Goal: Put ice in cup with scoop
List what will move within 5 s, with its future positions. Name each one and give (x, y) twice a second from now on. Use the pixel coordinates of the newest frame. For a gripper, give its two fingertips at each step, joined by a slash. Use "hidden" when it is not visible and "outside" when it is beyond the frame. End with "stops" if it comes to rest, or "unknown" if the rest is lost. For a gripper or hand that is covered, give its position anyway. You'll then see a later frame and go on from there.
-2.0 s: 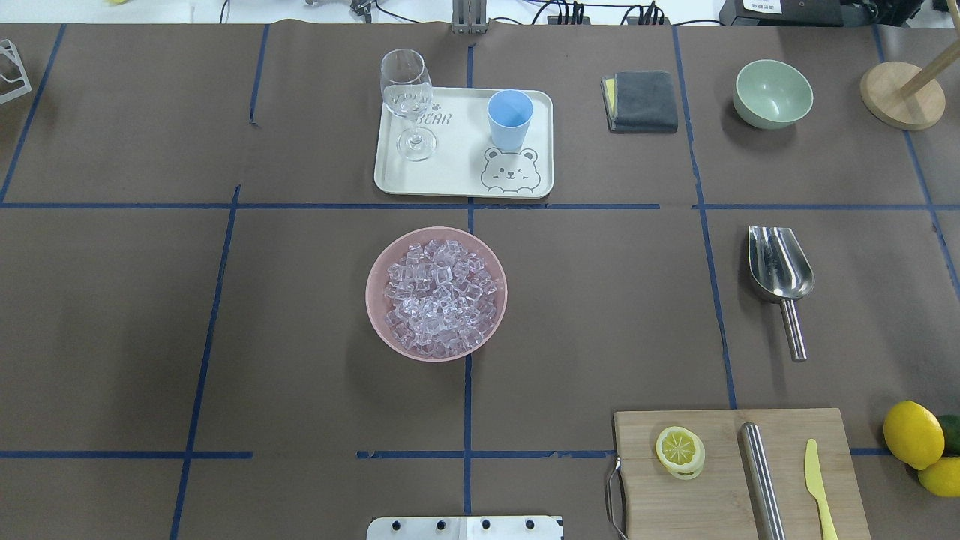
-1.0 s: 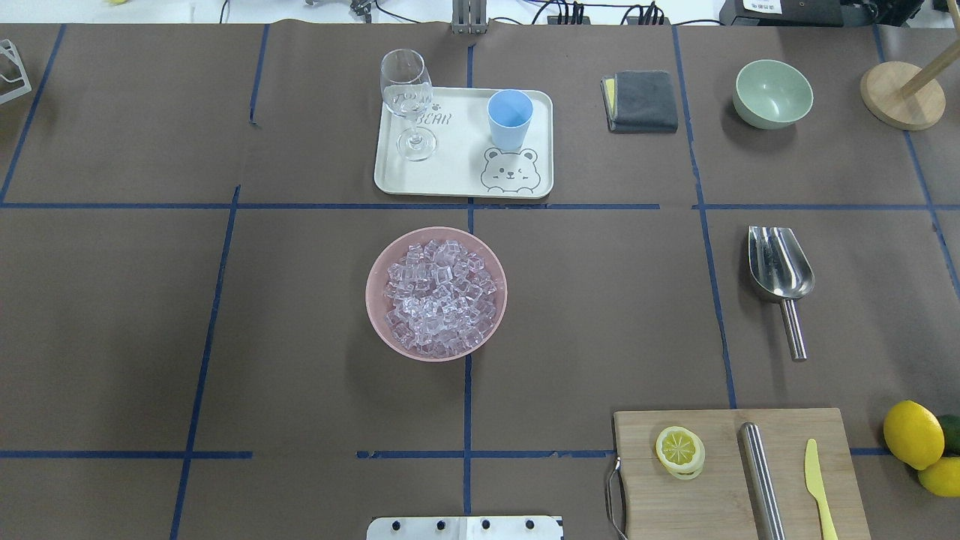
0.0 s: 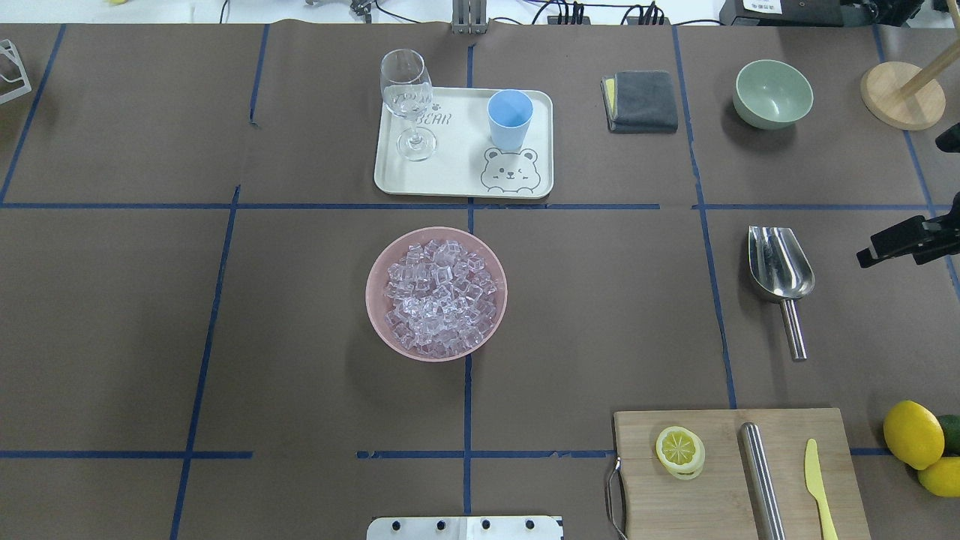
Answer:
metal scoop: (782, 280) (782, 280) (782, 280) (782, 280) (782, 280) (780, 279) (777, 278) (768, 255) (747, 234) (685, 243) (621, 252)
robot's left gripper: outside outside outside outside outside outside outside outside (39, 144)/(71, 181) (193, 175)/(210, 221) (272, 189)/(282, 243)
robot's right gripper: (857, 263)/(908, 260) (782, 298)/(837, 300) (758, 321)/(815, 321) (757, 340)/(815, 341) (761, 344)/(813, 345) (765, 345)/(796, 345) (772, 342)/(785, 342) (784, 324)/(796, 321) (773, 305)/(783, 299) (718, 314)/(727, 306) (664, 319)/(672, 309)

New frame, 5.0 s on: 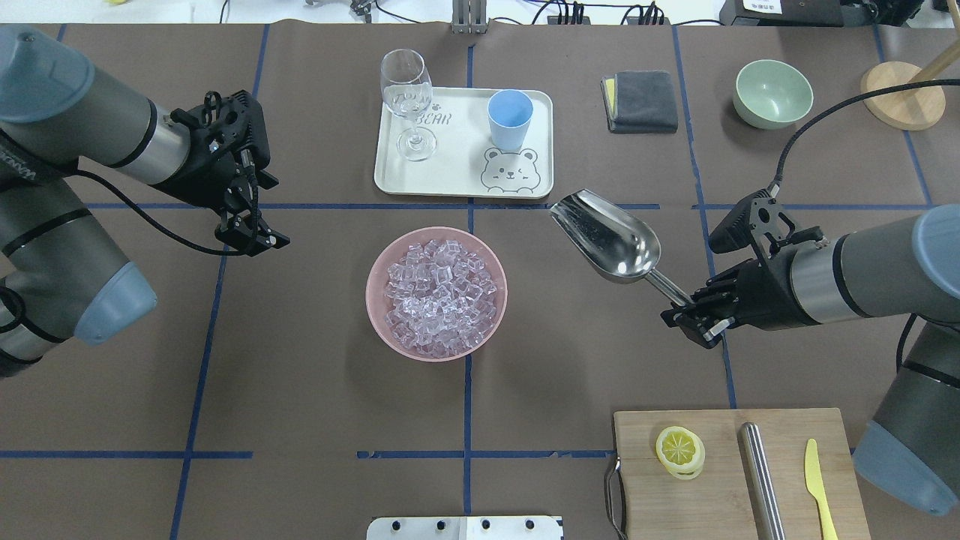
metal scoop: (621, 252) (579, 268) (537, 287) (524, 303) (513, 312) (505, 314) hidden hidden hidden hidden hidden
robot's left gripper: (272, 189)/(282, 243) (283, 198)/(288, 252) (301, 216)/(302, 270) (323, 250)/(321, 303) (343, 270)/(339, 322) (353, 277)/(350, 330) stops
robot's right gripper: (664, 319)/(672, 309) (627, 329)/(636, 319) (602, 348)/(611, 336) (603, 354)/(611, 340) (594, 350)/(600, 334) (589, 338)/(594, 322) (575, 326)/(580, 309) (567, 314)/(572, 298) (568, 312)/(572, 296) (559, 326)/(563, 310) (552, 331)/(556, 315)

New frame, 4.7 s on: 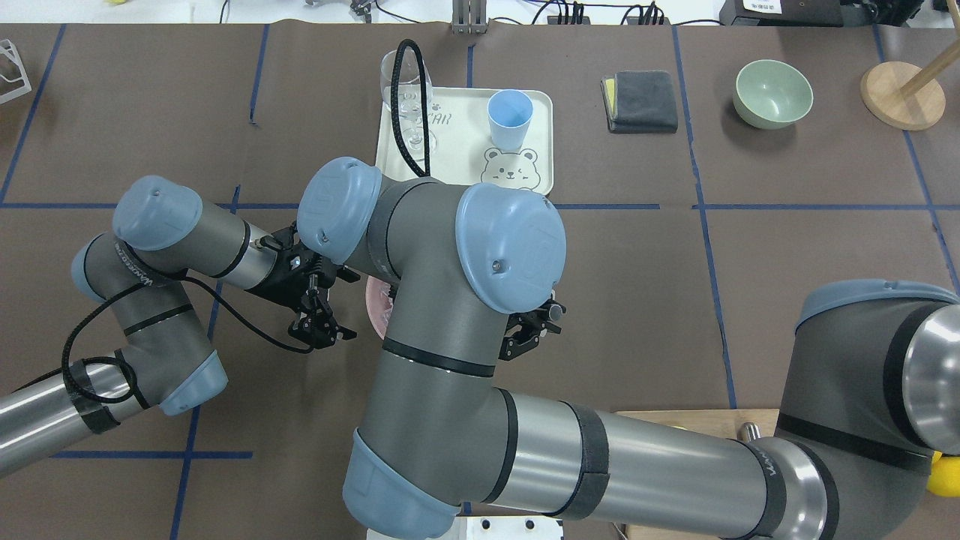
metal scoop: hidden hidden hidden hidden hidden (496, 294) (499, 291) (503, 286) (507, 273) (512, 245) (531, 201)
clear ice cubes: hidden hidden hidden hidden hidden (455, 292) (458, 289) (461, 283) (466, 269) (472, 234) (493, 182)
robot's left gripper: (356, 283)/(352, 335) (356, 283)/(352, 335) (357, 282)/(353, 334) (358, 280)/(354, 333) (357, 278)/(353, 331) (356, 274)/(352, 328) (356, 273)/(352, 327) (354, 270)/(350, 324) (353, 268)/(349, 322) (351, 264)/(348, 318) (348, 258)/(344, 312)
robot's right gripper: (554, 329)/(558, 314) (552, 331)/(555, 316) (560, 328)/(563, 313) (567, 320)/(570, 306) (570, 314)/(573, 301) (570, 318)/(572, 305) (577, 318)/(580, 305) (580, 319)/(583, 306) (584, 311)/(587, 299) (589, 289)/(593, 277) (587, 265)/(595, 255)

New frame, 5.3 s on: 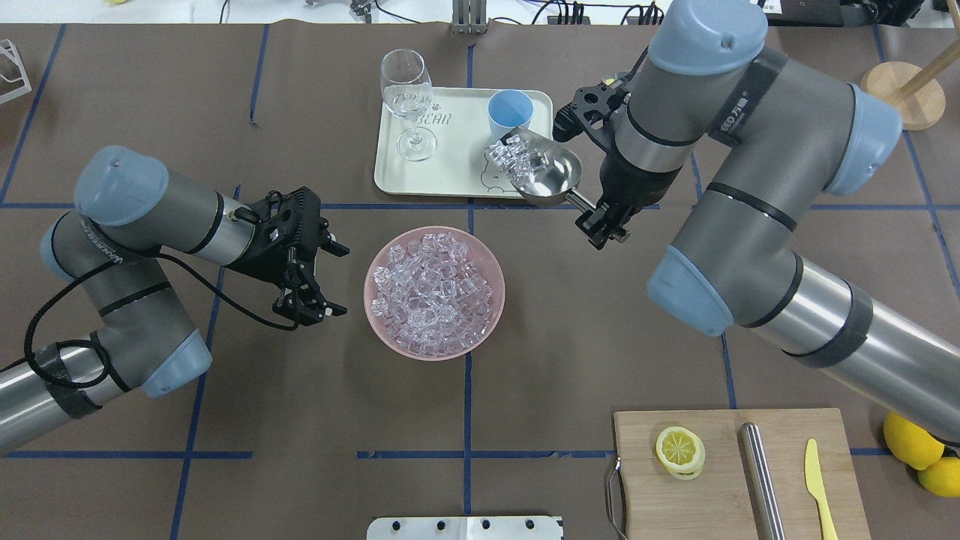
metal scoop: (546, 175) (545, 129) (545, 120) (552, 119) (542, 111) (535, 105) hidden hidden hidden (642, 120) (730, 148)
clear ice cubes: (510, 156) (519, 110) (526, 100) (534, 102) (521, 99) (511, 99) hidden hidden hidden (511, 121) (511, 121)
robot's left gripper: (346, 257)/(343, 311) (344, 256)/(341, 311) (344, 257)/(341, 311) (344, 258)/(341, 312) (343, 258)/(340, 312) (344, 258)/(341, 312) (344, 258)/(341, 312) (344, 258)/(341, 312) (332, 253)/(330, 307) (274, 215)/(279, 266) (155, 190)/(168, 240)
robot's right gripper: (593, 246)/(603, 237) (581, 195)/(592, 189) (581, 185)/(592, 180) (587, 183)/(599, 177) (586, 172)/(597, 165) (590, 164)/(601, 156) (606, 155)/(615, 146) (612, 143)/(622, 133) (618, 155)/(629, 146) (663, 180)/(676, 175) (752, 227)/(766, 223)

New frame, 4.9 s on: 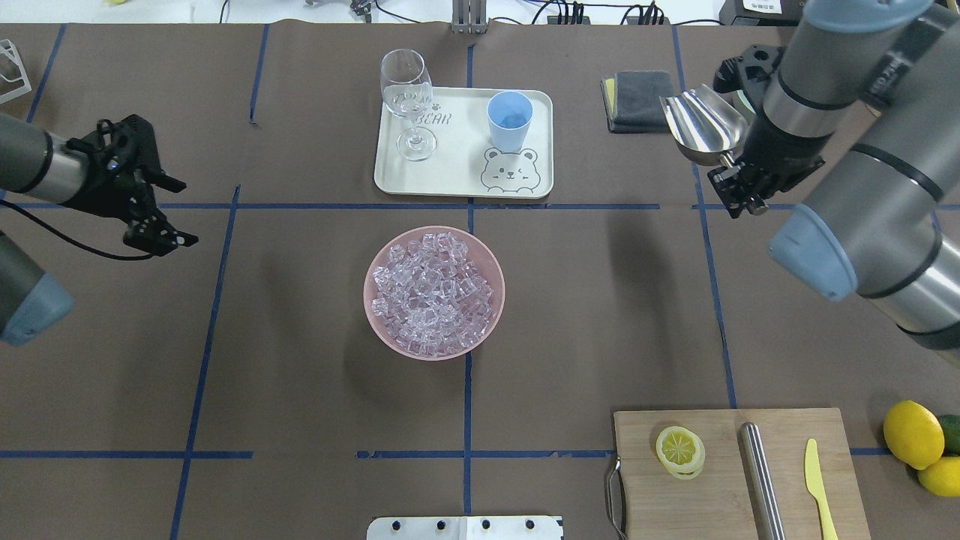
metal scoop: (713, 138) (773, 173) (804, 210) (795, 240) (786, 265) (778, 280) stops
robot's left gripper: (190, 193)/(201, 242) (85, 179)/(106, 225) (18, 165)/(50, 206) outside/(1, 194) outside outside outside outside outside outside outside
robot's right gripper: (728, 214)/(742, 210) (793, 255)/(807, 252) (814, 288)/(828, 287) (790, 317)/(803, 316) (787, 341)/(800, 340) (783, 355)/(795, 354) (781, 355)/(795, 355) (763, 351)/(811, 353) (773, 328)/(831, 329) (859, 280)/(917, 277) (946, 243)/outside

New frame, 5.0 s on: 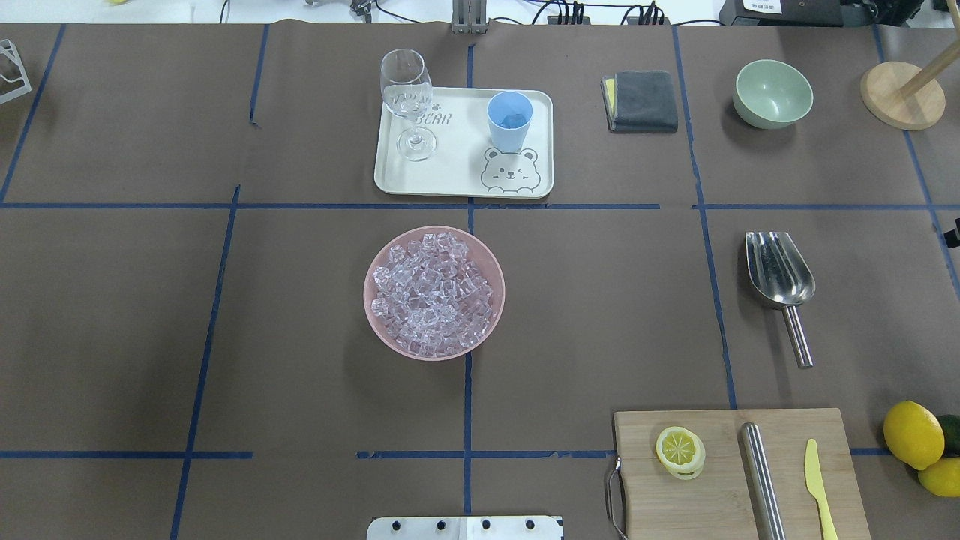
robot's right gripper: (946, 243)/outside outside outside outside outside outside outside outside outside outside outside

